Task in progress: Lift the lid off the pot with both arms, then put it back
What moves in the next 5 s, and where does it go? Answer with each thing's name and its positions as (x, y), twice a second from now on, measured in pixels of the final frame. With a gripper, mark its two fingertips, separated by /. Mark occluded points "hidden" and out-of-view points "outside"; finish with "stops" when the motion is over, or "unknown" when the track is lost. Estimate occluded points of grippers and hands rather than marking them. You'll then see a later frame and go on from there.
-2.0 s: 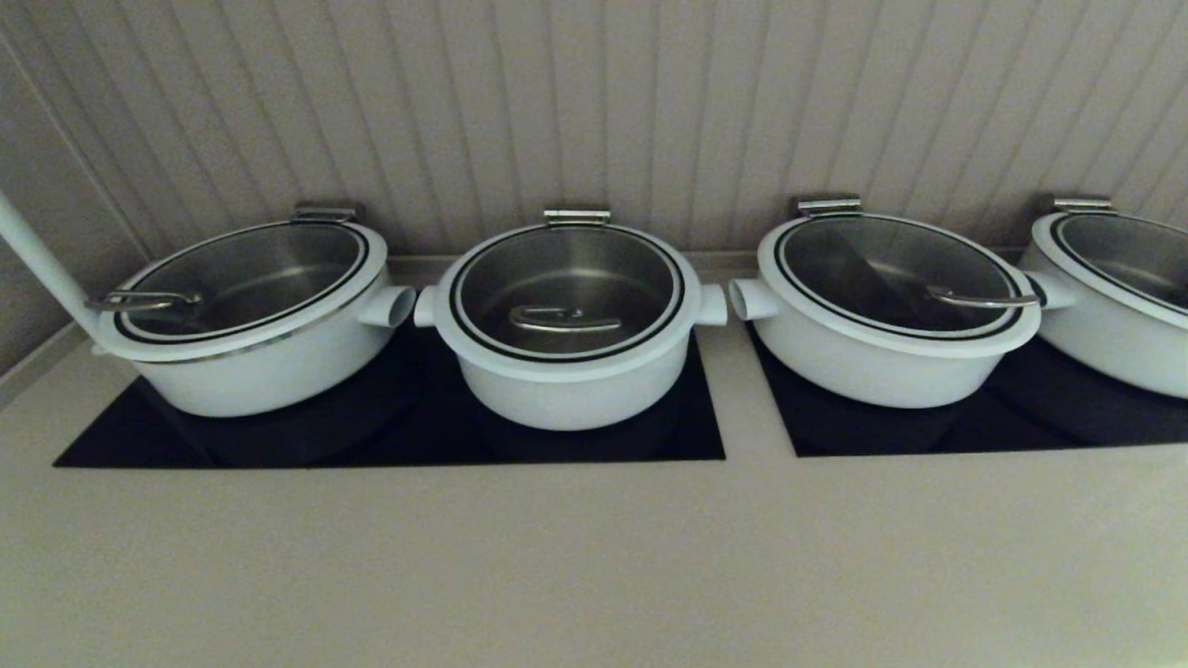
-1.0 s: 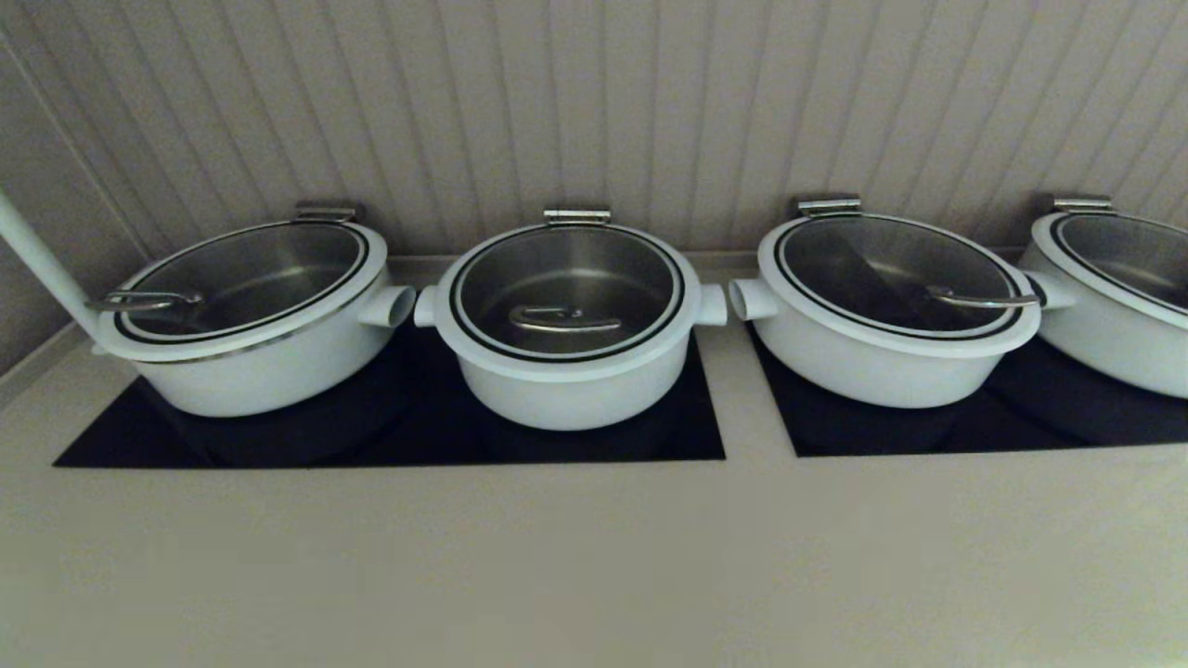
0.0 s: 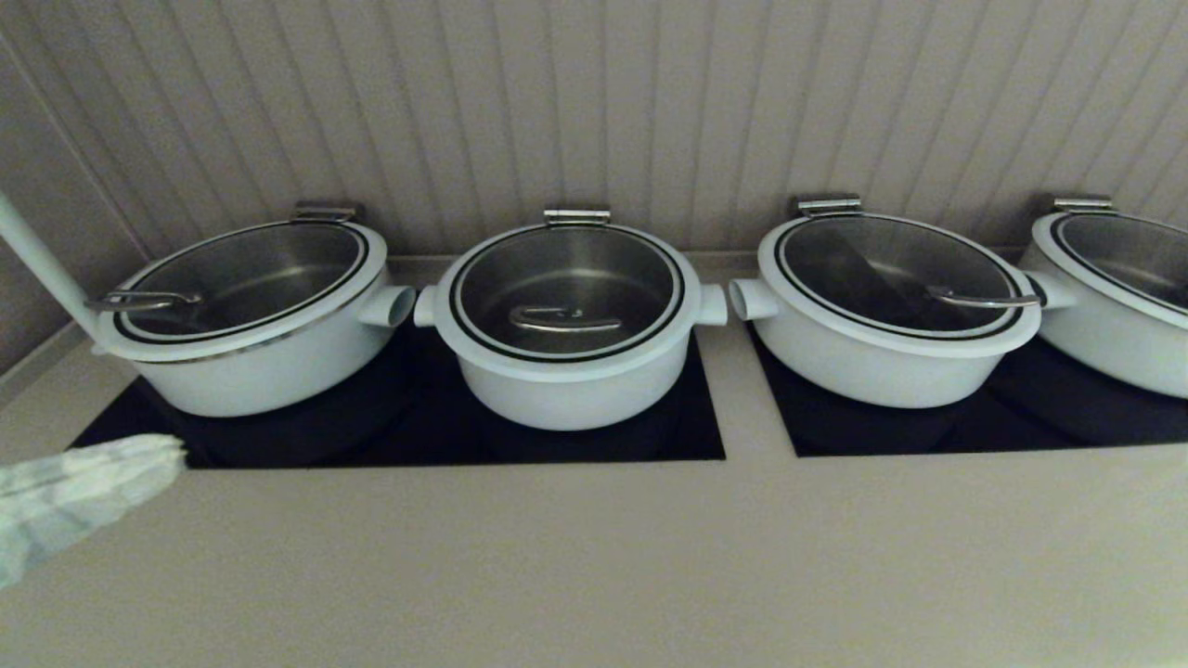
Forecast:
white-rimmed glass lid with metal handle: (568, 299) (568, 299) (568, 299) (568, 299) (568, 299) (568, 296) (569, 292) (570, 287) (571, 276) (572, 262) (570, 247)
robot's left gripper: (197, 434)/(199, 439) (410, 398)/(412, 401) (494, 391)/(496, 393) (532, 377)/(534, 379) (539, 342)/(541, 343) (544, 331)/(546, 332) (542, 323)/(545, 324) (543, 300)/(546, 301) (545, 268)/(547, 269) (541, 244)/(544, 244) (535, 215)/(538, 215)

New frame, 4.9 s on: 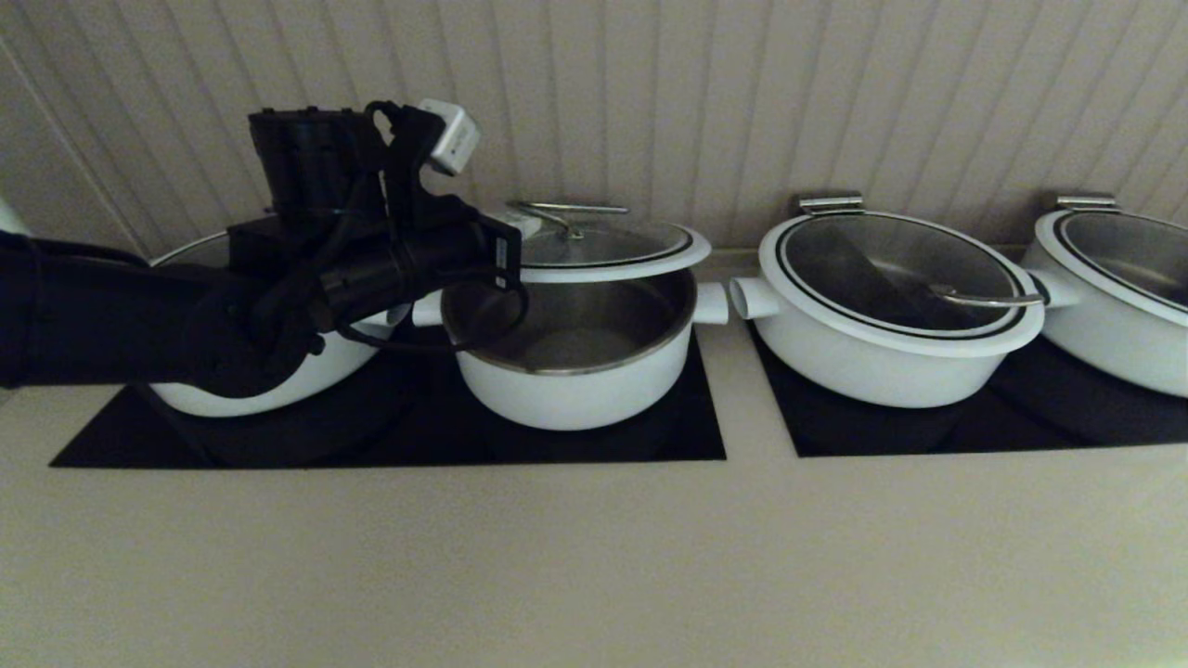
white-rimmed glass lid with metal handle: (570, 247) (570, 245) (570, 228) (570, 228) (570, 224) (570, 211) (570, 217) (568, 233) stops
robot's left gripper: (535, 216)/(538, 217) (536, 214)/(539, 215) (540, 193)/(543, 193) (540, 192)/(542, 193) (538, 188)/(541, 188) (538, 168)/(541, 169) (539, 182)/(542, 183) (541, 208)/(544, 208) stops
robot's right gripper: outside outside outside outside outside outside outside outside (1012, 471)/(1014, 467) (750, 359)/(752, 357) (662, 321)/(664, 319)

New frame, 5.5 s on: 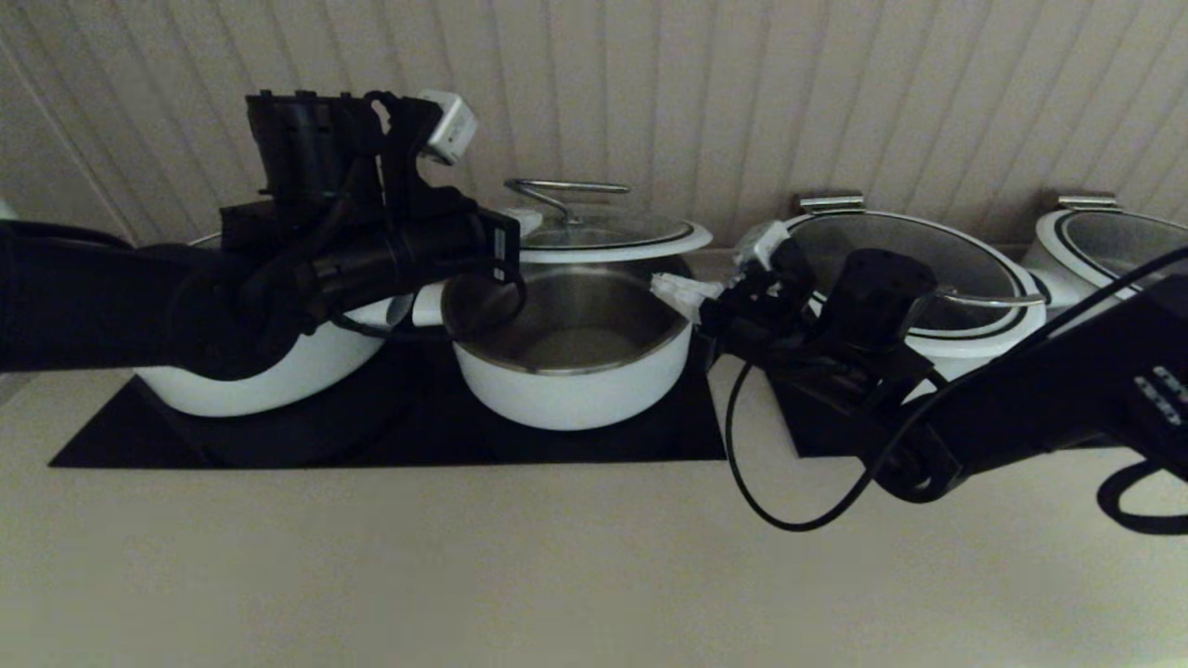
robot's left gripper: (537, 217)/(540, 217) (536, 219)/(539, 219) (528, 217)/(530, 217) (473, 211)/(476, 212) (441, 252)/(444, 253) (439, 301)/(442, 302) (473, 292)/(475, 293) (485, 277)/(487, 278) (487, 259)/(490, 260) (488, 260)/(491, 261) (489, 249)/(492, 250)
robot's right gripper: (647, 282)/(649, 280) (639, 249)/(641, 247) (636, 248)/(638, 247) (635, 249)/(638, 247) (636, 248)/(639, 246) (638, 247)/(640, 245) (637, 246)/(640, 244) (637, 245)/(639, 243) (630, 245)/(633, 243) (635, 267)/(637, 265) (679, 320)/(681, 318)

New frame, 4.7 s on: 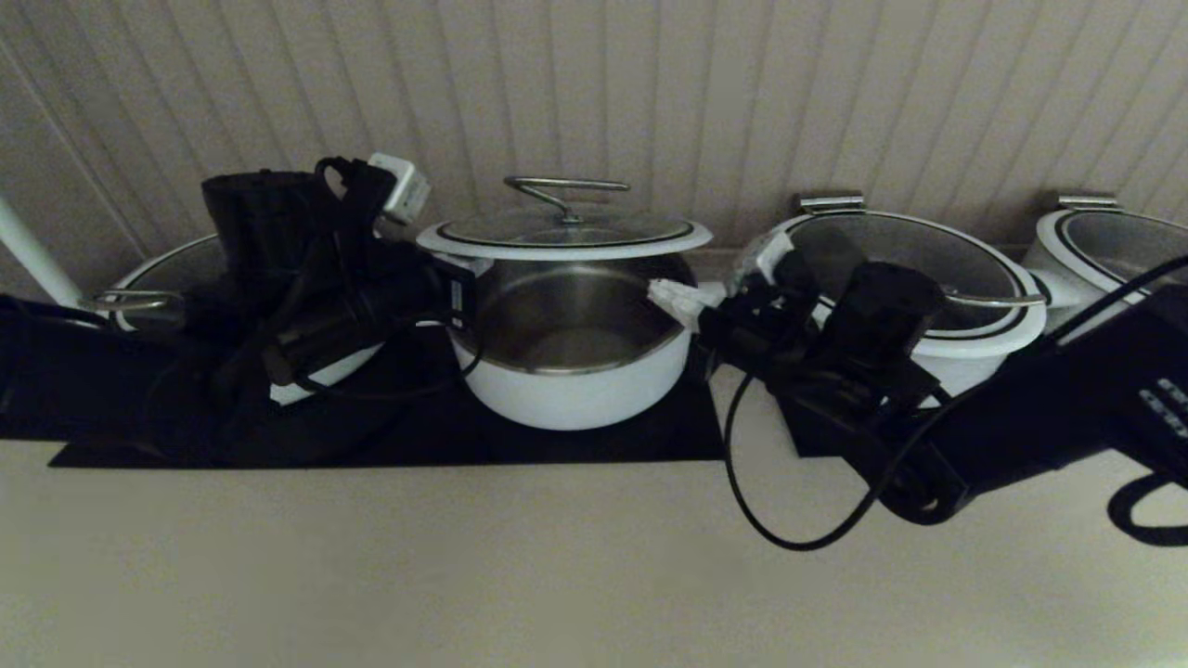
white-rimmed glass lid with metal handle: (564, 232) (564, 226) (564, 224) (564, 221) (564, 222) (564, 221) (564, 221) (564, 220) (564, 219) (564, 215) (564, 205)
robot's left gripper: (489, 256)/(491, 256) (489, 249)/(492, 250) (488, 248)/(490, 249) (486, 244)/(489, 245) (485, 245)/(488, 246) (486, 242)/(488, 243) (486, 244)/(488, 245) (486, 243)/(488, 244) (485, 240)/(488, 241) (484, 231)/(487, 232) (483, 216)/(486, 217)
robot's right gripper: (644, 288)/(646, 286) (710, 344)/(712, 342) (872, 408)/(875, 406) (1053, 520)/(1057, 518) outside outside stops

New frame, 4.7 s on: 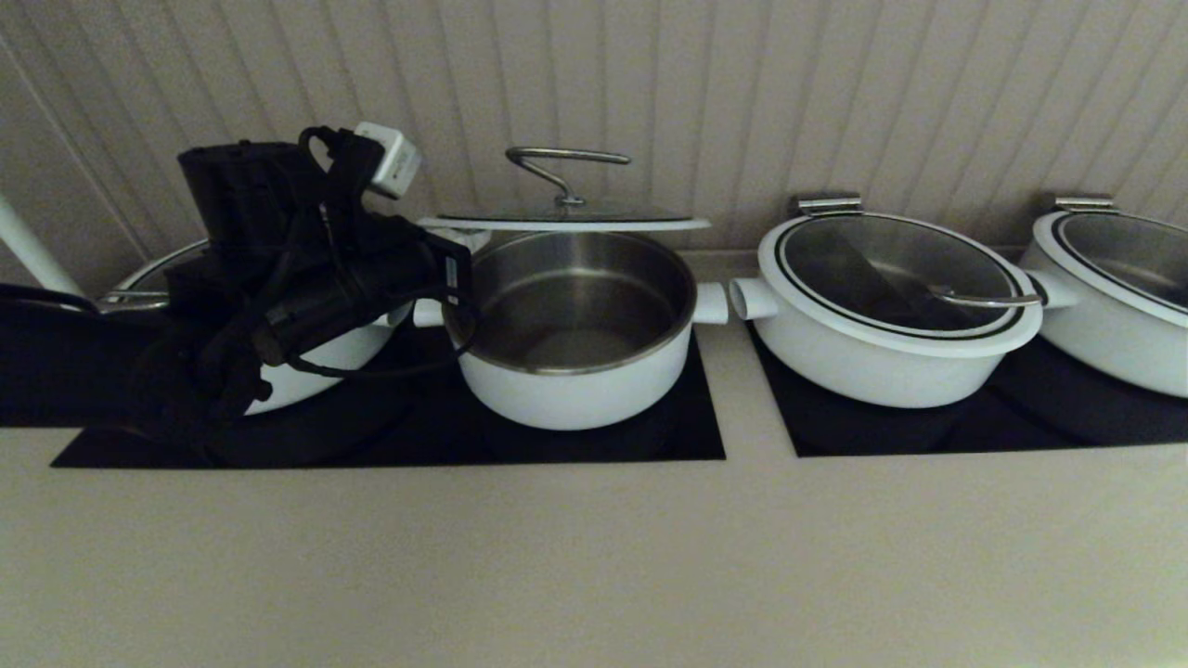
white-rimmed glass lid with metal handle: (564, 212) (564, 200) (564, 188) (564, 180) (564, 169) (566, 163) (569, 161) (569, 155) (567, 146) (564, 152) (562, 178)
robot's left gripper: (484, 227)/(487, 228) (482, 208)/(485, 209) (479, 184)/(482, 185) (474, 165)/(477, 166) (469, 150)/(472, 151) (469, 135)/(472, 135) (475, 134)/(478, 135) (476, 115)/(479, 115) (459, 91)/(462, 92) (456, 87)/(459, 88) (439, 46)/(442, 46)

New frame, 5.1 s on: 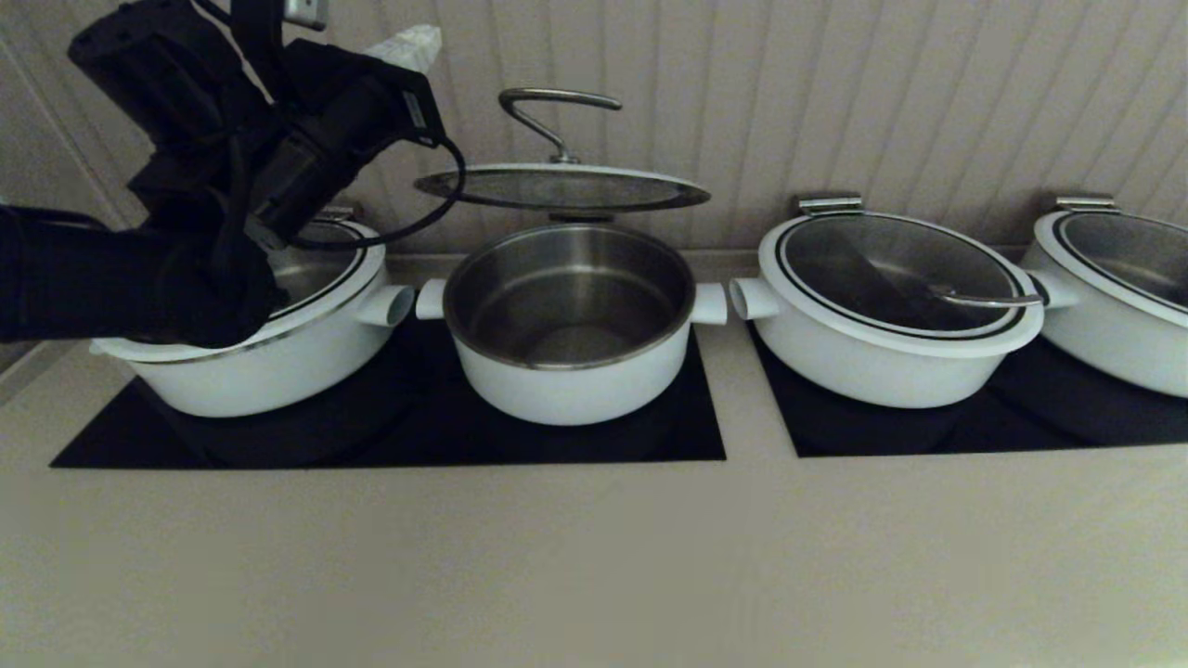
white-rimmed glass lid with metal handle: (562, 184) (562, 181) (562, 182) (562, 182) (562, 182) (562, 186) (561, 197) (561, 208) (562, 226) (564, 242) (566, 257)
robot's left gripper: (435, 39)/(439, 40) (438, 51)/(441, 52) (469, 63)/(472, 64) (491, 77)/(494, 79) (493, 107)/(496, 109) (480, 124)/(482, 126) (487, 154)/(489, 156) (484, 177)/(486, 179) (482, 199)/(484, 201) (482, 227)/(484, 230) (487, 251)/(489, 253)

